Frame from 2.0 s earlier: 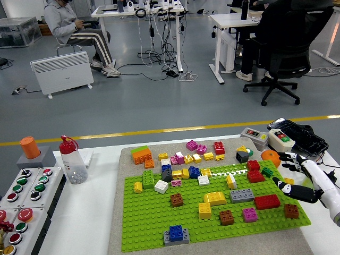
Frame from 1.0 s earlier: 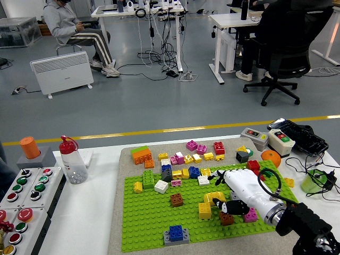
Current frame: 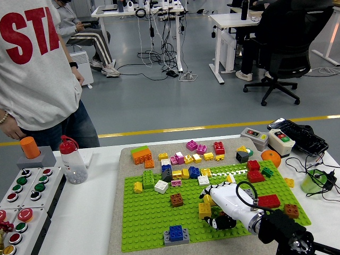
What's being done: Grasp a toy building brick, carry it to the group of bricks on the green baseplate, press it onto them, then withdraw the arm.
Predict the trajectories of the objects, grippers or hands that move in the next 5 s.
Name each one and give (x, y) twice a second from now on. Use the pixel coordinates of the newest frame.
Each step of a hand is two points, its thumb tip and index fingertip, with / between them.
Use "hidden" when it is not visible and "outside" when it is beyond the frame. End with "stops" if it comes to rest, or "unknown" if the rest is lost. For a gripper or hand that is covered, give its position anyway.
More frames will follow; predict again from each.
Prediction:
yellow square brick: (205, 210) (205, 210) (205, 210) (204, 210) (203, 210) (196, 206) (182, 207) (171, 222) (169, 226) (172, 225) (174, 225)
white and black robot hand: (206, 218)/(200, 197) (206, 217)/(202, 196) (206, 220)/(203, 200) (205, 218)/(203, 201) (204, 217)/(202, 201) (197, 214)/(195, 197) (183, 215)/(181, 198) (173, 230)/(169, 212) (171, 234)/(167, 216) (174, 233)/(171, 216) (176, 233)/(173, 216)
human hand with bead bracelet on the left: (26, 135)/(21, 140) (39, 130)/(35, 135) (52, 120)/(48, 125) (60, 114)/(59, 120) (70, 117)/(65, 123) (75, 118)/(68, 123) (73, 116)/(67, 122) stops
human hand with black watch on the right: (80, 84)/(81, 87) (95, 87)/(96, 90) (99, 95)/(99, 99) (97, 87)/(98, 91) (97, 89)/(99, 93) stops

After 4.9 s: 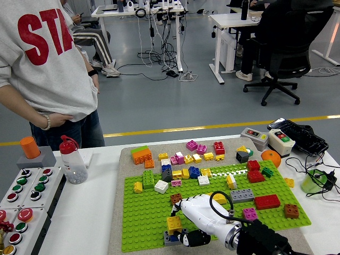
white and black robot hand: (176, 233)/(173, 215) (176, 235)/(173, 218) (177, 235)/(174, 218) (177, 234)/(176, 217) (177, 234)/(176, 217) (177, 234)/(176, 217) (177, 235)/(177, 218) (179, 237)/(178, 219) stops

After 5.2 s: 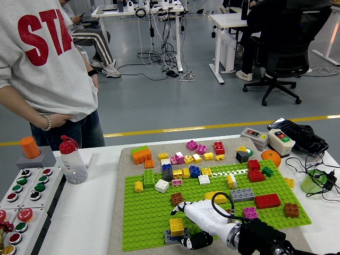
white and black robot hand: (179, 239)/(172, 214) (175, 243)/(167, 205) (168, 230)/(161, 182) (170, 208)/(164, 200) (167, 222)/(161, 221) (168, 226)/(162, 226) (170, 229)/(165, 229) (171, 229)/(166, 230) stops
human hand with bead bracelet on the left: (72, 117)/(66, 123) (73, 117)/(66, 123) (72, 117)/(65, 123) (72, 117)/(65, 123) (72, 117)/(65, 123) (71, 117)/(65, 123) (72, 117)/(66, 123) (72, 117)/(66, 123) (71, 114)/(66, 121) (65, 117)/(62, 125) (52, 131)/(49, 138)

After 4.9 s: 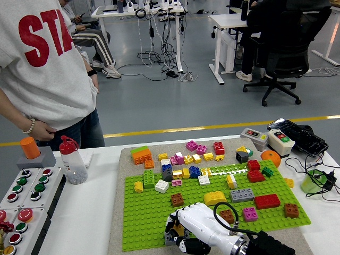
white and black robot hand: (172, 231)/(167, 232) (172, 230)/(167, 231) (178, 199)/(172, 200) (218, 182)/(211, 177) (249, 200)/(243, 179) (249, 211)/(245, 179) (244, 216)/(239, 183) (250, 220)/(244, 194) (252, 222)/(247, 201) (251, 222)/(247, 203) (249, 222)/(246, 206)
human hand with bead bracelet on the left: (56, 131)/(53, 137) (35, 133)/(32, 140) (30, 127)/(28, 130) outside outside outside outside outside outside outside outside

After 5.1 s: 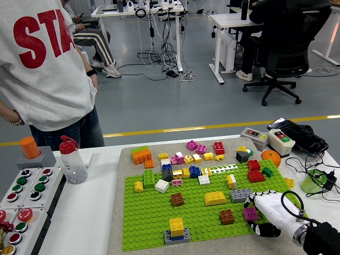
magenta square brick: (250, 215) (251, 215) (248, 212) (235, 199) (200, 199) (175, 212) (169, 222) (175, 220) (176, 220) stops
long red brick: hidden hidden hidden (268, 201) (270, 201) (266, 212) stops
white and black robot hand: (249, 222)/(245, 207) (251, 222)/(247, 208) (248, 219)/(244, 204) (236, 207)/(231, 192) (201, 207)/(195, 190) (177, 221)/(169, 205) (171, 230)/(163, 214) (176, 228)/(169, 212) (177, 227)/(171, 212) stops
human hand with bead bracelet on the left: outside (23, 127)/(21, 131) (49, 127)/(50, 133) (89, 103)/(88, 109) (103, 103)/(101, 109) (106, 108)/(104, 113) (108, 117)/(106, 121) (90, 132)/(89, 135) (80, 135)/(79, 138) (77, 136)/(77, 140) (77, 136)/(77, 139)
human hand with black watch on the right: (96, 90)/(97, 95) (112, 96)/(118, 99) (200, 129)/(215, 137) (263, 183)/(277, 187) (267, 193)/(276, 202) (255, 181)/(266, 189) (234, 126)/(251, 124) (180, 123)/(191, 125) (149, 120)/(155, 125) (145, 123)/(150, 127) (145, 124)/(149, 127)

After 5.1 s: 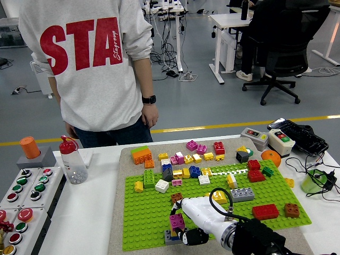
white and black robot hand: (177, 229)/(172, 214) (175, 229)/(173, 214) (175, 229)/(174, 214) (176, 230)/(175, 214) (177, 230)/(176, 214) (178, 232)/(177, 214) (179, 234)/(179, 214) (179, 236)/(176, 208) (177, 236)/(170, 195) (173, 223)/(166, 188) (169, 209)/(160, 184)
human hand with bead bracelet on the left: (76, 135)/(77, 139) outside outside outside (53, 106)/(51, 112) (0, 65)/(1, 74) outside outside outside outside outside
human hand with black watch on the right: (145, 124)/(149, 127) outside outside outside outside outside outside (52, 88)/(57, 102) outside outside outside

